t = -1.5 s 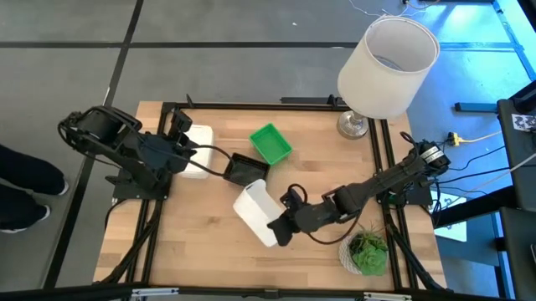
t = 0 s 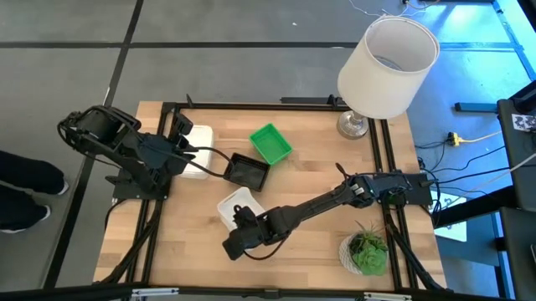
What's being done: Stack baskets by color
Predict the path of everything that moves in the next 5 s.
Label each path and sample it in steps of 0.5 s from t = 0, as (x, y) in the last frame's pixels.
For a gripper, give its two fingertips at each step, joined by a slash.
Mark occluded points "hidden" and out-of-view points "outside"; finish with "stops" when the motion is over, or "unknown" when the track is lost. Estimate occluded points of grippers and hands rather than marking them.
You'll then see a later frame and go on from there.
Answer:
white plastic basket: (244, 217) (244, 218) (244, 218) (246, 219) (246, 219) (246, 219) (246, 219) (246, 219) (246, 218) (239, 217) (229, 188)
robot's left gripper: (198, 151)/(196, 155) (198, 151)/(196, 156) (187, 184)/(182, 188) (212, 209)/(208, 213) (226, 220)/(223, 224) (222, 223)/(219, 226) (225, 223)/(221, 226) (227, 224)/(224, 227) (227, 222)/(225, 224) (215, 219)/(215, 219) (202, 193)/(202, 193)
robot's right gripper: (240, 238)/(241, 238) (235, 237)/(238, 234) (250, 224)/(252, 220) (262, 208)/(264, 203) (269, 203)/(270, 198) stops

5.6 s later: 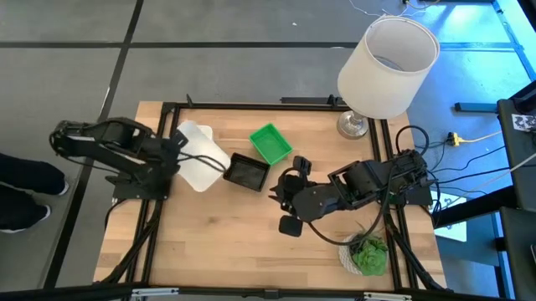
white plastic basket: (200, 156) (196, 140) (189, 145) (190, 154) (191, 156) (191, 160) (190, 161) (194, 164) (202, 165) (205, 167) (191, 171)
white plastic basket: (192, 151) (192, 151) (192, 153) (193, 163) (193, 168) (192, 171) (192, 173) (191, 175) (191, 180) stops
robot's left gripper: (177, 163)/(177, 163) (176, 140)/(176, 140) (166, 141)/(166, 141) (167, 155)/(167, 155) (169, 150)/(169, 150) (170, 155)/(170, 155) (170, 150)/(170, 150) (169, 162)/(169, 162) (184, 169)/(184, 169) (184, 166)/(184, 166) (170, 165)/(170, 165)
robot's right gripper: (270, 197)/(271, 192) (269, 196)/(270, 190) (269, 196)/(270, 190) (269, 196)/(270, 190) (268, 190)/(269, 185) (267, 186)/(269, 181) stops

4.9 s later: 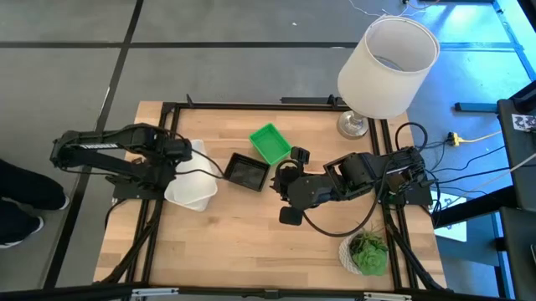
white plastic basket: (191, 172) (190, 168) (193, 164) (192, 169) (189, 174) (185, 179) (184, 182) (190, 182) (196, 181) stops
white plastic basket: (190, 184) (190, 184) (190, 184) (190, 184) (190, 185) (187, 187) (186, 189) (191, 189) (197, 188) stops
robot's left gripper: (170, 167)/(170, 167) (170, 159)/(170, 159) (170, 158)/(170, 158) (170, 166)/(170, 166) (168, 167)/(168, 167) (163, 169)/(163, 169) (166, 171)/(166, 171) (169, 179)/(169, 179) (175, 180)/(175, 180) (181, 180)/(179, 182) (185, 178)/(183, 181)

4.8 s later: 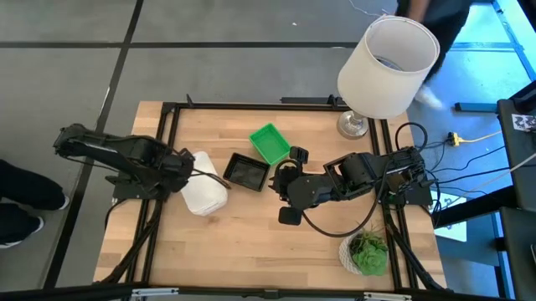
robot's left gripper: (179, 178)/(177, 180) (193, 189)/(191, 192) (193, 193)/(193, 194) (182, 172)/(182, 172) (162, 154)/(162, 154) (170, 153)/(170, 153) (163, 148)/(163, 148) (164, 147)/(164, 147) (183, 152)/(183, 152) (207, 164)/(207, 164) (212, 168)/(212, 168)
robot's right gripper: (269, 186)/(270, 181) (269, 188)/(270, 183) (272, 188)/(272, 187) (307, 184)/(307, 184) (325, 183)/(325, 183) (341, 180)/(341, 180) (359, 173)/(359, 173) (370, 167)/(370, 167) (364, 173)/(364, 173) (346, 182)/(346, 182) (343, 182)/(343, 182)

